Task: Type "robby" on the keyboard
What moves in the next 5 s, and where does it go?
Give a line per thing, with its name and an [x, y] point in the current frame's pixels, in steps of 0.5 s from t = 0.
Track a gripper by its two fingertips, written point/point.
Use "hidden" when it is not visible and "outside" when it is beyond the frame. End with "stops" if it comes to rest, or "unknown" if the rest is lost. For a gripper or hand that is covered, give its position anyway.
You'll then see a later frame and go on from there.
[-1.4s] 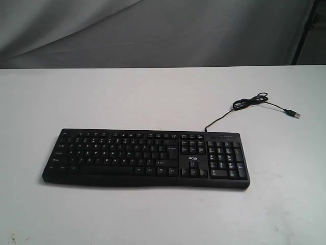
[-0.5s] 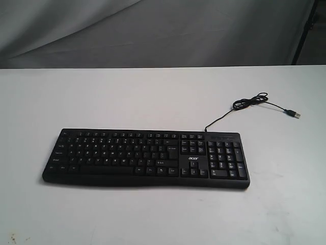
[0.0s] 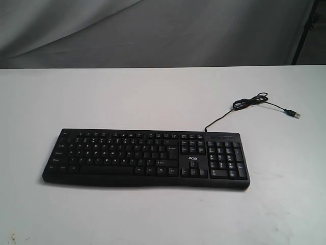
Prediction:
robot's right gripper: outside [277, 116]/[277, 116] [107, 145]/[107, 145] [75, 140]/[75, 140] [78, 146]/[78, 146] [81, 145]/[81, 145] [85, 143]/[85, 143] [90, 140]/[90, 140] [93, 140]/[93, 140] [94, 142]/[94, 142] [93, 145]/[93, 145]

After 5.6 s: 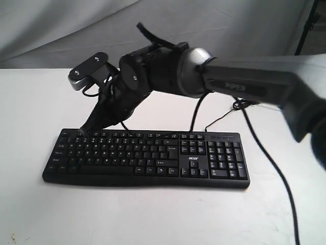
robot's right gripper: [105, 119]/[105, 119] [131, 134]/[131, 134] [133, 142]/[133, 142] [135, 147]/[135, 147] [132, 137]/[132, 137] [103, 155]/[103, 155] [103, 158]/[103, 158] [104, 161]/[104, 161] [102, 155]/[102, 155] [105, 161]/[105, 161] [104, 153]/[104, 153]

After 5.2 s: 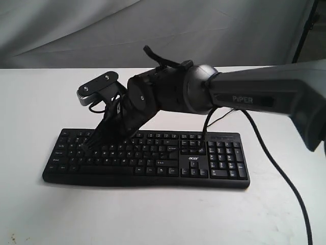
robot's right gripper: [107, 137]/[107, 137] [110, 139]/[110, 139] [109, 139]/[109, 139] [111, 146]/[111, 146] [110, 127]/[110, 127] [164, 111]/[164, 111] [178, 115]/[178, 115] outside outside outside outside

